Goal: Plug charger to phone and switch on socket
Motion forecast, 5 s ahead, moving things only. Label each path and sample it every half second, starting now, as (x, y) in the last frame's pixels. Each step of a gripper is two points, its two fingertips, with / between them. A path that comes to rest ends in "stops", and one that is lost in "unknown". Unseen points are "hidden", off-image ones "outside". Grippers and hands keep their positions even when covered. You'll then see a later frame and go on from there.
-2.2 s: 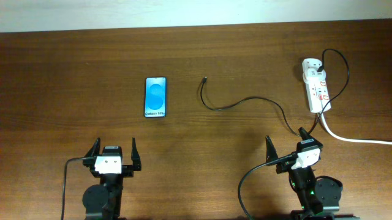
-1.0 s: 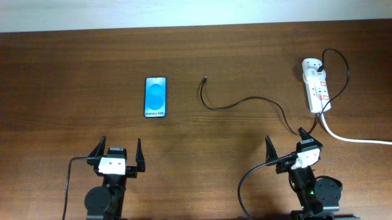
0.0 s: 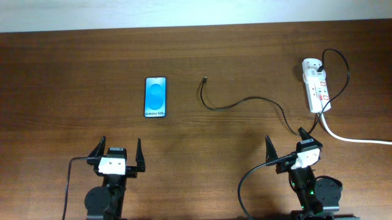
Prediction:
blue-screen smartphone: (156, 97) (156, 97) (156, 97) (156, 97) (156, 97) (156, 97) (156, 97) (156, 97) (156, 97) (155, 94) (170, 89)
robot's left gripper: (105, 139)/(138, 141) (105, 139)/(138, 141) (103, 137)/(137, 138) (104, 132)/(139, 136) (115, 88)/(149, 98) (128, 63)/(158, 70) (134, 69)/(163, 70) (144, 97)/(170, 93) (145, 101)/(168, 98) (145, 97)/(166, 94) (146, 87)/(166, 83)
robot's right gripper: (268, 136)/(299, 128) (268, 136)/(299, 128) (268, 136)/(299, 128) (268, 136)/(299, 128) (273, 135)/(307, 125) (280, 102)/(316, 96) (269, 90)/(300, 87) stops

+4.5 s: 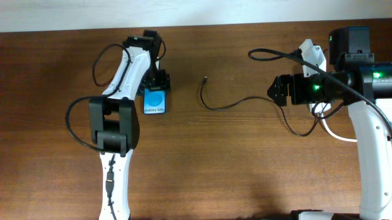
blue-screen smartphone: (155, 94) (170, 89) (185, 85) (197, 81) (196, 83) (192, 85) (196, 84) (207, 82) (244, 70) (253, 63) (233, 62)
robot's left gripper: (145, 97)/(166, 94) (146, 87)/(166, 83) (181, 94)/(193, 75) (192, 91)/(200, 70) (195, 89)/(202, 67) (187, 95)/(194, 76) (194, 92)/(201, 71) (195, 92)/(202, 71) (199, 79)/(205, 66) (214, 63)/(219, 49) (215, 61)/(223, 48)
robot's right gripper: (269, 93)/(300, 90) (269, 92)/(300, 89) (266, 92)/(296, 90) (262, 84)/(291, 88) (244, 75)/(270, 80) (190, 82)/(207, 87) (195, 83)/(204, 86) (200, 84)/(200, 84) (238, 73)/(238, 73) (252, 81)/(252, 81) (232, 64)/(232, 64)

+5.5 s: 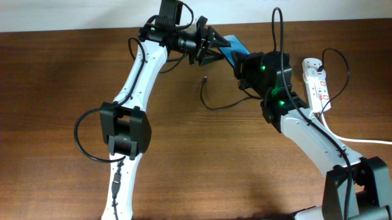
blue-screen smartphone: (236, 53) (234, 53) (231, 54) (208, 51) (179, 49) (151, 46) (151, 46) (157, 48) (173, 46) (176, 47) (177, 48)
black charger cable: (282, 108) (282, 108) (282, 108) (282, 108) (282, 108) (282, 108) (282, 108) (283, 107) (280, 106) (268, 108) (267, 108)
robot's left gripper: (224, 56)/(230, 44) (228, 52)/(230, 47) (231, 50)/(231, 50) (205, 44)/(205, 44) (153, 43)/(153, 43) (149, 44)/(149, 44) (149, 44)/(149, 44) (157, 46)/(157, 45) (171, 42)/(171, 42) (174, 44)/(174, 44) (176, 44)/(176, 44)
robot's right gripper: (233, 54)/(233, 55) (230, 54)/(230, 54) (231, 47)/(229, 57) (229, 61)/(235, 79) (220, 78)/(237, 91) (201, 80)/(210, 85) (197, 85)/(202, 87) (211, 84)/(211, 84) (218, 95)/(218, 95) (187, 92)/(187, 92) (186, 90)/(186, 90)

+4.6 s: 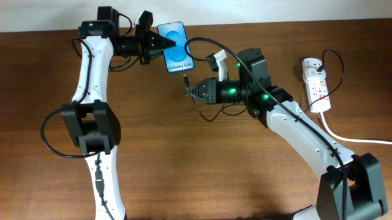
blue-screen smartphone: (176, 47) (177, 48) (178, 48) (177, 48) (178, 48) (179, 49) (181, 49) (183, 50) (190, 53) (182, 60) (177, 76)
black charger cable: (268, 108) (267, 108) (267, 108) (267, 108) (267, 108) (267, 108) (268, 108) (268, 108) (270, 110) (261, 115) (260, 118)
robot's left gripper: (174, 44)/(174, 44) (176, 44)/(176, 44) (176, 45)/(176, 45) (176, 45)/(176, 45) (176, 45)/(176, 45) (177, 45)/(177, 45) (180, 46)/(180, 46) (183, 47)/(183, 47) (189, 49)/(189, 49) (180, 54)/(180, 54) (176, 75)/(176, 75)
robot's right gripper: (187, 92)/(187, 92) (186, 90)/(186, 90) (186, 90)/(186, 90) (186, 89)/(187, 89) (186, 89)/(186, 89) (186, 89)/(186, 89) (187, 88)/(187, 88) (188, 87)/(188, 87) (189, 84)/(193, 84) (204, 77)/(212, 81) (217, 83)/(227, 89)

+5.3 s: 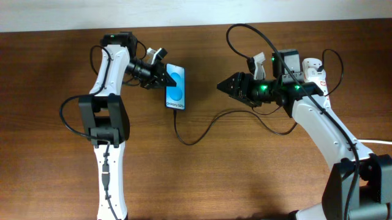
blue-screen smartphone: (175, 87) (172, 88) (175, 92) (170, 95) (164, 96) (162, 97) stops
robot's left gripper: (176, 85)/(176, 84) (172, 86)/(172, 86) (174, 92)/(176, 90) (164, 96)/(170, 93) (157, 98)/(168, 95) (147, 98)/(159, 96) (129, 46)/(145, 45) (119, 44)/(153, 40) stops
robot's right gripper: (219, 87)/(230, 94) (220, 87)/(231, 94) (220, 87)/(231, 94) (220, 87)/(232, 94) (219, 87)/(233, 95) (218, 87)/(234, 97) (263, 75)/(287, 83) outside (371, 76)/(384, 96) (340, 83)/(355, 101) (325, 83)/(343, 97)

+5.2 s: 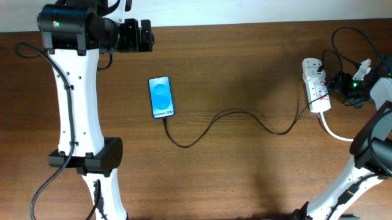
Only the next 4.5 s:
robot's right gripper: (325, 83)/(344, 96) (322, 83)/(341, 93) (325, 81)/(344, 92) (322, 81)/(343, 92) (321, 84)/(341, 96) outside (334, 19)/(375, 22) (313, 106)/(357, 102) (294, 109)/(334, 102) (271, 131)/(303, 125)

